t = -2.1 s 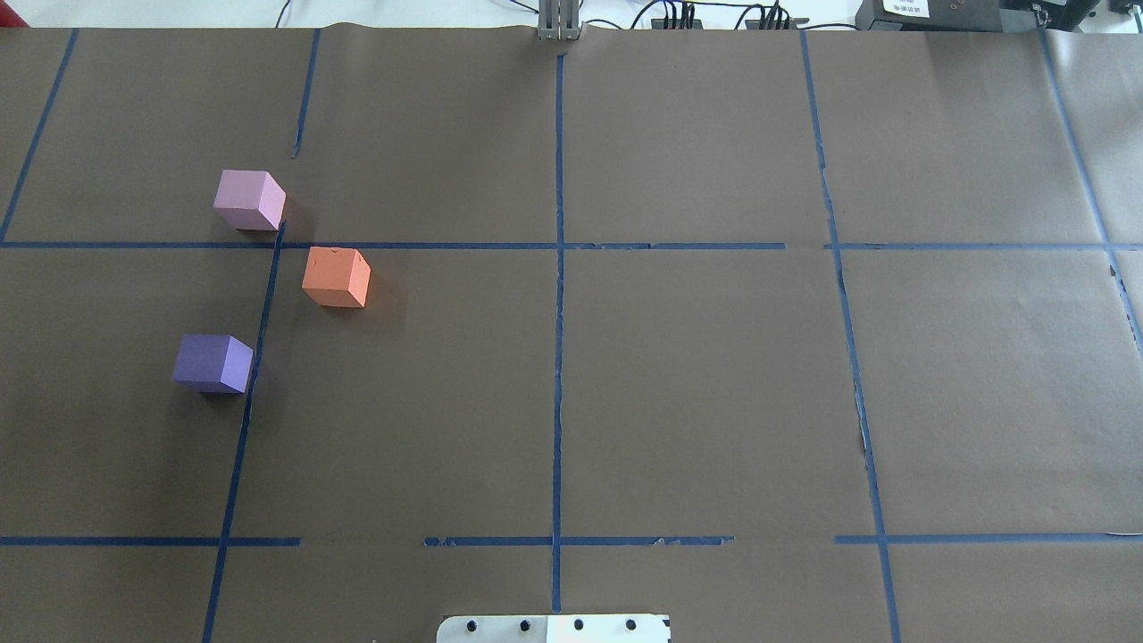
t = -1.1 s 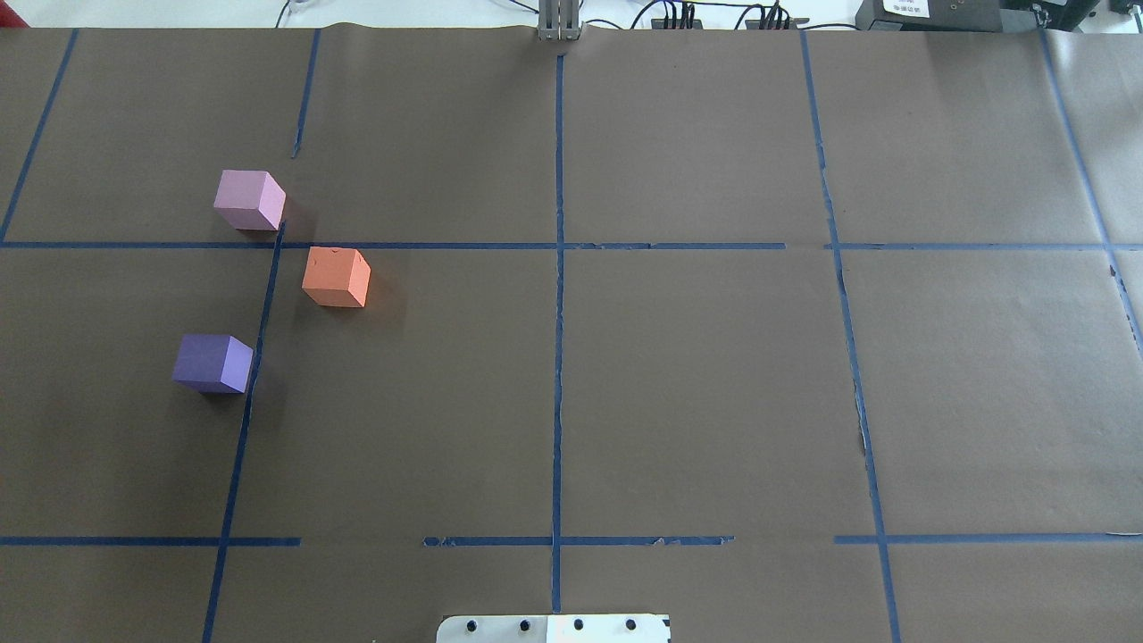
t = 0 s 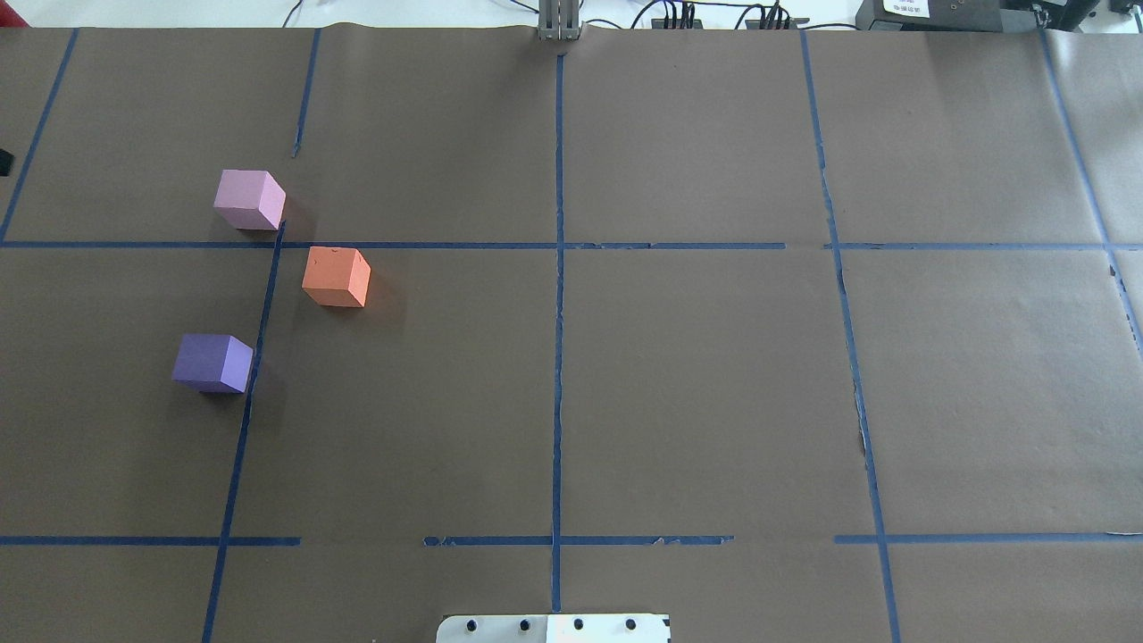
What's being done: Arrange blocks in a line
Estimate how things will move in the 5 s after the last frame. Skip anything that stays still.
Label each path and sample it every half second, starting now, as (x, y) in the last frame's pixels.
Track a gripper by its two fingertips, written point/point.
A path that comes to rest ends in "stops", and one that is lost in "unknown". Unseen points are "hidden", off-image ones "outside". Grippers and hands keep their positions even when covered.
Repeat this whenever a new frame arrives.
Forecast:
robot's left gripper: outside/(20, 170) (192, 224)/(268, 220) (256, 259)/(331, 258) (260, 269)/(333, 270) (259, 270)/(327, 271) (277, 286)/(343, 285) (288, 285)/(352, 283) (294, 283)/(357, 281) (301, 280)/(364, 278) (302, 280)/(363, 279) (315, 282)/(355, 281)

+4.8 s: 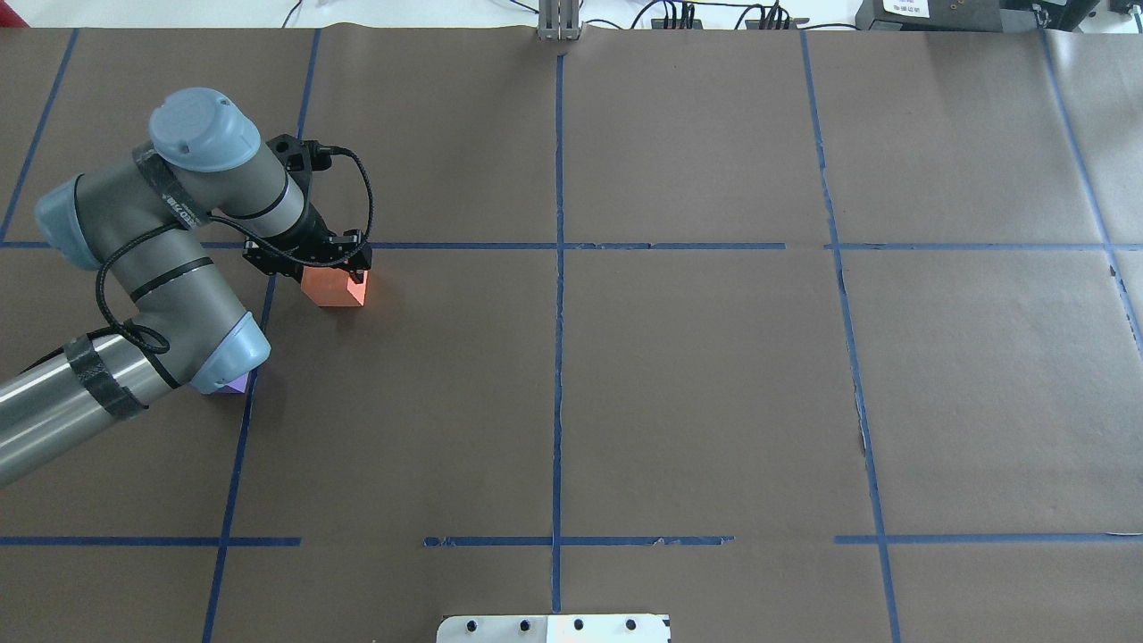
orange block: (334, 277) (331, 270) (321, 242) (274, 211) (207, 203) (157, 200) (152, 205) (178, 230) (204, 255) (218, 271) (220, 275)
robot's left gripper: (310, 281)/(358, 280) (317, 277)/(355, 276) (306, 246)/(346, 243) (255, 214)/(302, 212) (198, 204)/(246, 209) (135, 194)/(180, 198) (132, 203)/(176, 206) (157, 217)/(199, 216) (186, 255)/(226, 254) (203, 275)/(242, 275) (203, 278)/(241, 278)

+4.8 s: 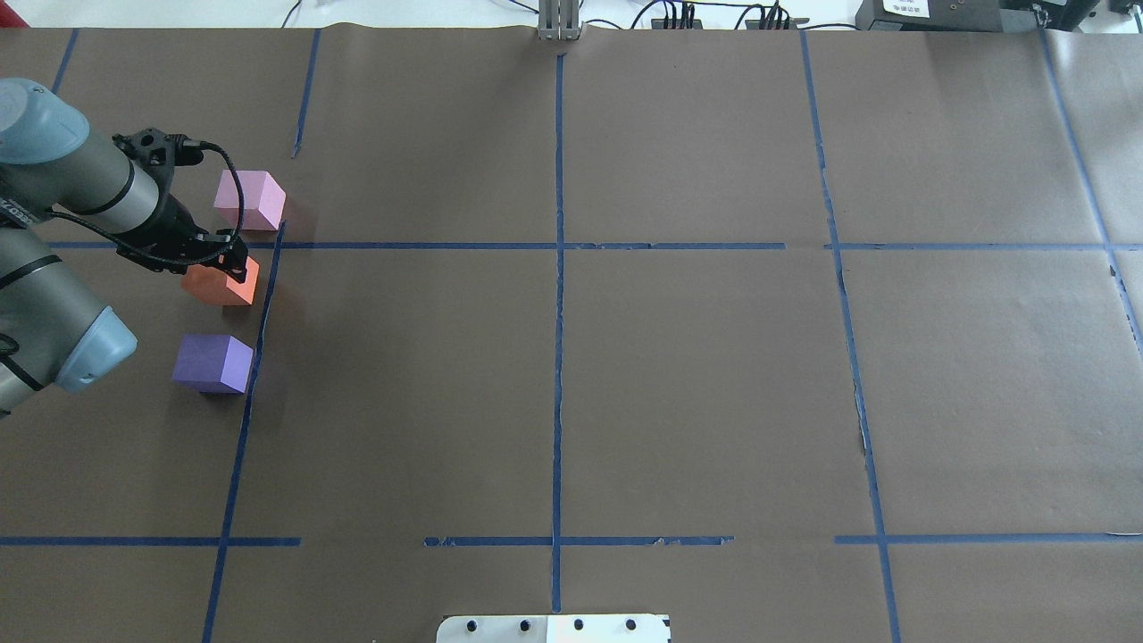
robot's left gripper: (204, 278)/(242, 278) (203, 278)/(240, 279) (205, 279)/(242, 280) (212, 285)/(249, 284) (214, 288)/(251, 288) (199, 286)/(260, 286) (203, 280)/(265, 280) (194, 262)/(260, 262) (119, 207)/(188, 215) outside outside

